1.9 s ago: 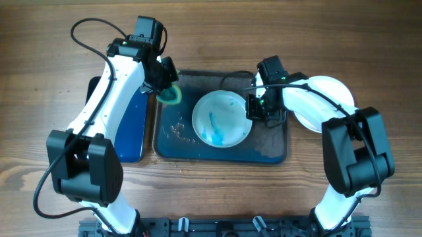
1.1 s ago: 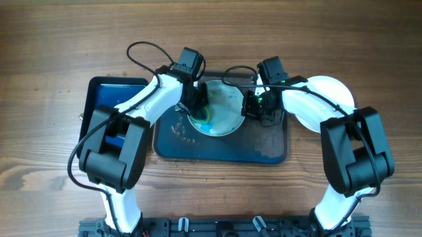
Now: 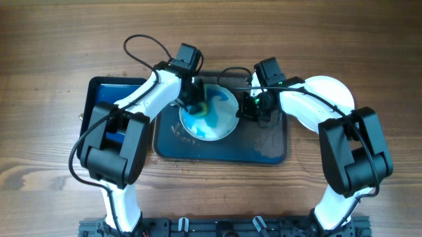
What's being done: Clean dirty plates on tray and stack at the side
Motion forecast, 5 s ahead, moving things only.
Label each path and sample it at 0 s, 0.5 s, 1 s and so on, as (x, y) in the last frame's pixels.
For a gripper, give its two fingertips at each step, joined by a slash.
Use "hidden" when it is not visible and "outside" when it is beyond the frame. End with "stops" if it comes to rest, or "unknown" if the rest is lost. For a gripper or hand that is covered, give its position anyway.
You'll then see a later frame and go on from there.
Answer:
white plate with blue smears: (209, 113) (210, 112) (207, 113) (211, 112) (215, 113) (228, 108) (257, 90) (272, 76) (291, 79) (313, 95) (322, 102)
green and yellow sponge: (198, 107) (226, 112) (196, 110) (228, 112) (201, 104) (182, 96) (184, 93) (184, 93) (184, 93) (184, 93) (162, 101)
robot's left gripper: (195, 101)/(195, 101) (224, 109)/(224, 109) (187, 103)/(187, 103) (230, 110)/(230, 110) (182, 103)/(182, 103) (181, 86)/(181, 86) (184, 81)/(184, 81) (184, 82)/(184, 82) (184, 82)/(184, 82) (184, 82)/(184, 82) (180, 82)/(180, 82)
robot's right gripper: (238, 115)/(238, 115) (239, 115)/(239, 115) (237, 115)/(237, 115) (239, 115)/(240, 115) (238, 115)/(238, 115) (260, 107)/(260, 107) (291, 83)/(291, 83) (294, 75)/(294, 75) (276, 86)/(277, 86) (356, 107)/(356, 107) (337, 104)/(357, 124)

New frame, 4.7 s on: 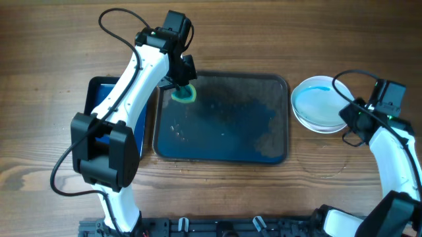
green and yellow sponge: (184, 93) (147, 106) (120, 117) (122, 122) stops
robot's left gripper: (184, 82)/(184, 82) (154, 89)/(154, 89) (113, 117)/(127, 113) (85, 84)/(122, 75) (83, 82)/(121, 72) (84, 82)/(121, 72) (84, 83)/(121, 72) (84, 83)/(121, 72) (84, 83)/(121, 72) (82, 72)/(124, 68) (117, 121)/(152, 124)
robot's right gripper: (352, 116)/(353, 116) (323, 85)/(347, 104) (283, 92)/(314, 97) (304, 65)/(342, 69) (340, 52)/(372, 71) (333, 59)/(366, 74) (299, 115)/(331, 113) (295, 122)/(324, 121) stops

